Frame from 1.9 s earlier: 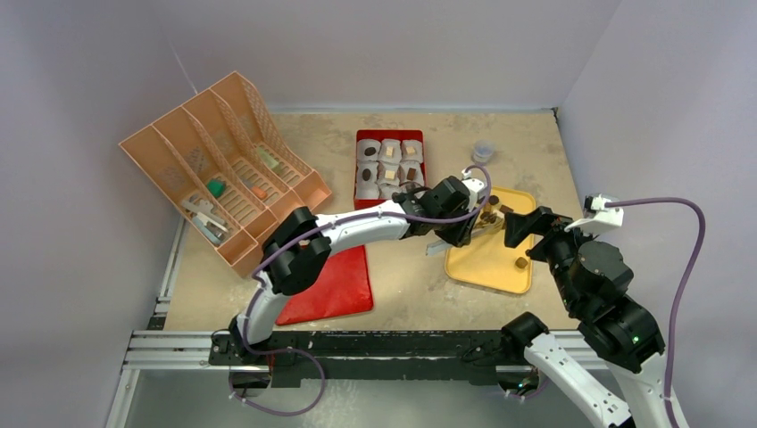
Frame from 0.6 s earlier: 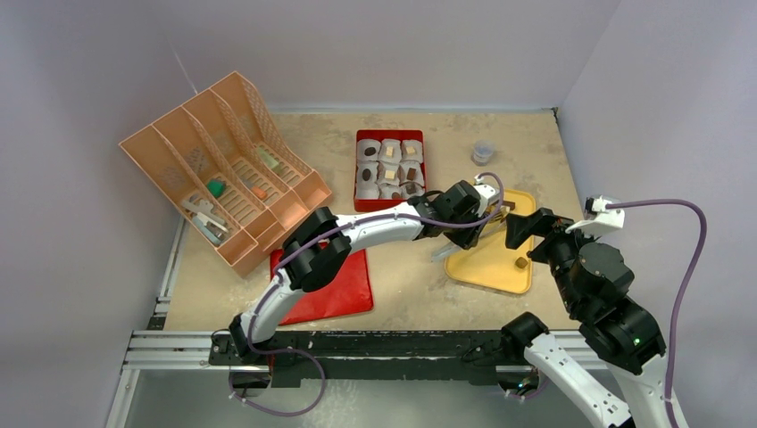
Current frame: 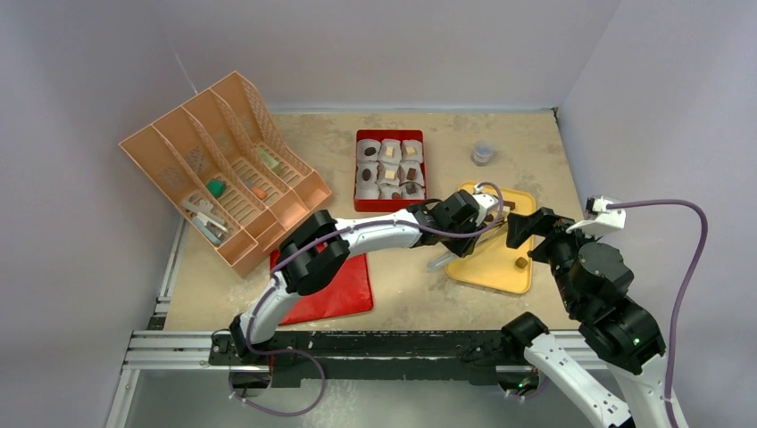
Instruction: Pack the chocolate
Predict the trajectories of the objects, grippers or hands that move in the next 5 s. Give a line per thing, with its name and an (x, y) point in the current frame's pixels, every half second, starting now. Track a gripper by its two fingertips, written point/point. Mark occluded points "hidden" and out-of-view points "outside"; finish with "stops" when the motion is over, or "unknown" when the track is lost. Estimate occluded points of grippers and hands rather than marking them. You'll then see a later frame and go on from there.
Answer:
metal tongs: (466, 244) (459, 244) (449, 235) (416, 211) (385, 199) (367, 200) stops
robot's left gripper: (464, 245)/(471, 252) (456, 244)/(463, 250) (446, 232)/(455, 237) (413, 212)/(424, 215) (379, 201)/(389, 202) (359, 208)/(370, 209) (356, 210)/(367, 211) stops

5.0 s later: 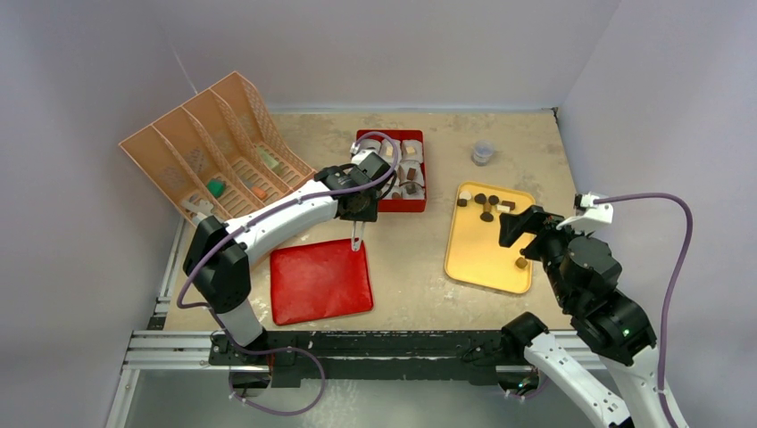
metal tongs: (364, 203) (377, 202) (400, 242) (403, 252) (406, 261) stops
red box lid: (321, 281) (321, 281) (321, 281) (321, 281) (321, 281) (321, 281) (321, 281) (321, 281) (321, 281) (324, 279) (335, 275)
robot's left gripper: (354, 215)/(367, 216) (369, 204)/(381, 206) (398, 241)/(409, 245) (399, 256)/(410, 259) (397, 262)/(413, 267) (394, 257)/(413, 261) (368, 247)/(380, 247) (361, 253)/(369, 253) (365, 254)/(367, 254) (370, 252)/(372, 252) (376, 251)/(378, 251)
robot's right gripper: (503, 213)/(541, 221) (497, 212)/(535, 220) (492, 211)/(529, 219) (492, 210)/(528, 219) (490, 210)/(525, 219) (489, 210)/(524, 220) (488, 212)/(522, 222) (487, 213)/(521, 223) (485, 214)/(519, 224) (473, 207)/(507, 212) (422, 208)/(443, 183)

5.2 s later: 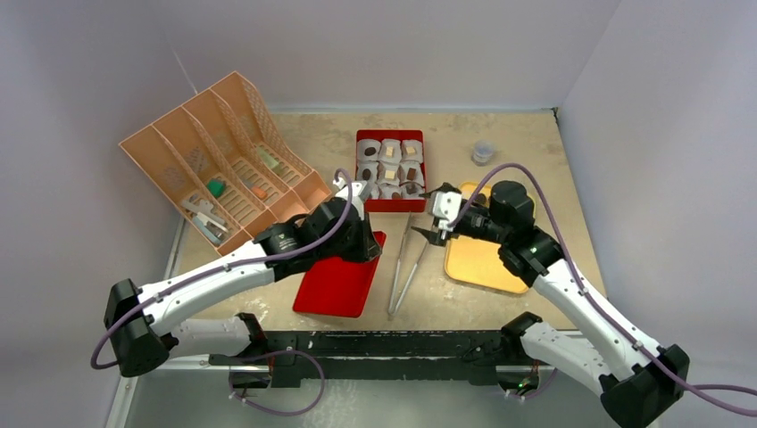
red box lid: (339, 273) (343, 274) (343, 273) (335, 250) (342, 193) (357, 216) (361, 236) (358, 238) (371, 219) (381, 188) (388, 166)
robot's left gripper: (379, 250)/(380, 250) (379, 251)/(381, 251) (382, 253)/(383, 254) (326, 199)/(342, 202) (299, 188)/(317, 196) (300, 198)/(318, 214) (313, 221)/(329, 239) (331, 243)/(333, 247) (346, 227)/(349, 231) (372, 197)/(376, 200) (369, 171)/(372, 173)
robot's right gripper: (412, 225)/(419, 196) (390, 252)/(385, 228) (376, 249)/(373, 242) (379, 244)/(379, 242) (394, 200)/(395, 197) (408, 222)/(408, 219) (416, 239)/(416, 235) (415, 234)/(414, 231) (414, 204)/(431, 174) (413, 183)/(432, 166) (420, 181)/(425, 173)

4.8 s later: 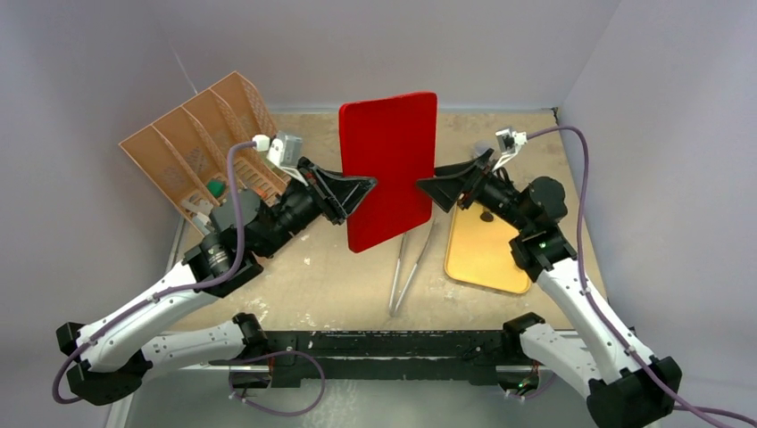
red box lid: (388, 169) (387, 162) (382, 157) (385, 137) (391, 127) (387, 147) (385, 144) (384, 149) (384, 155) stops
robot's left gripper: (372, 176)/(375, 178) (370, 170)/(373, 172) (360, 161)/(363, 162) (314, 175)/(338, 172) (297, 193)/(327, 193) (292, 195)/(322, 198) (293, 196)/(324, 199) (305, 196)/(334, 198) (313, 160)/(336, 153) (333, 164)/(352, 159) (347, 159)/(362, 156)
robot's right gripper: (419, 180)/(432, 169) (419, 184)/(414, 179) (424, 191)/(423, 190) (419, 176)/(419, 175) (410, 150)/(411, 151) (405, 156)/(406, 158) (402, 151)/(403, 153) (400, 158)/(400, 160) (401, 166)/(402, 168) stops

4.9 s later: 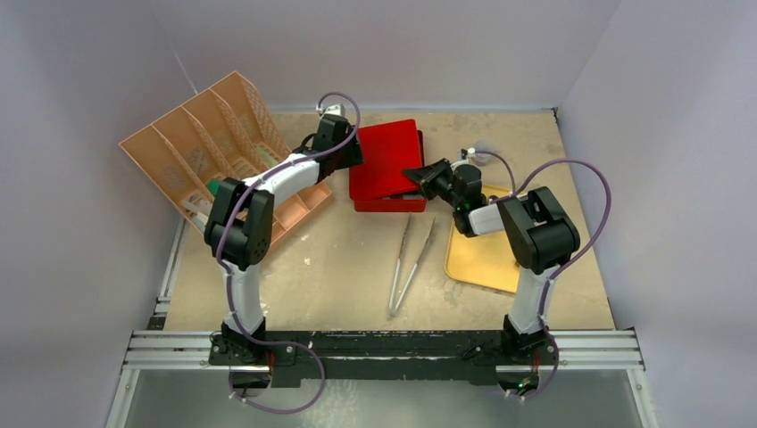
robot's right gripper: (404, 170)/(404, 172) (405, 168)/(406, 170) (407, 171)/(412, 179) (418, 161)/(435, 170) (418, 169)/(431, 173) (422, 171)/(432, 174) (430, 155)/(433, 156) (419, 182)/(419, 182) (423, 177)/(423, 177) (425, 188)/(425, 188) (425, 176)/(425, 176)

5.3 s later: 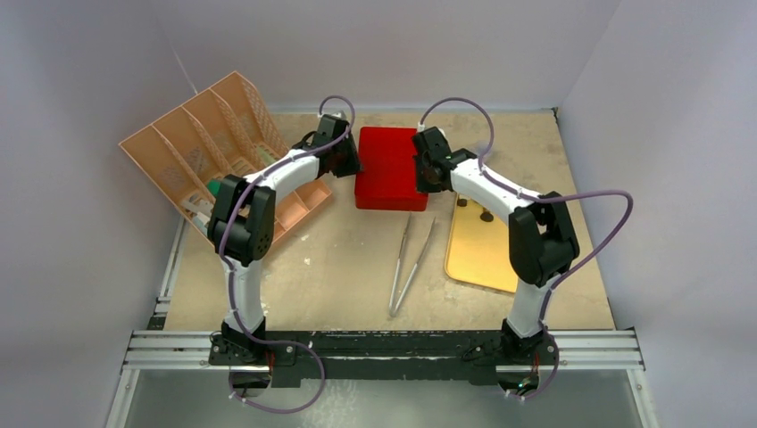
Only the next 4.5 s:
robot's left gripper: (356, 172)/(362, 170) (355, 171)/(361, 168) (354, 173)/(360, 171) (356, 143)/(361, 141) (362, 127)/(365, 126) (361, 141)/(364, 140) (360, 143)/(364, 142) (356, 144)/(364, 142) (334, 128)/(357, 124) (314, 155)/(338, 154)
robot's right gripper: (425, 189)/(425, 189) (423, 174)/(423, 174) (421, 190)/(421, 190) (421, 162)/(421, 162) (430, 139)/(430, 139) (432, 152)/(432, 152) (426, 129)/(426, 129) (426, 133)/(428, 133) (434, 141)/(467, 141) (448, 165)/(481, 162)

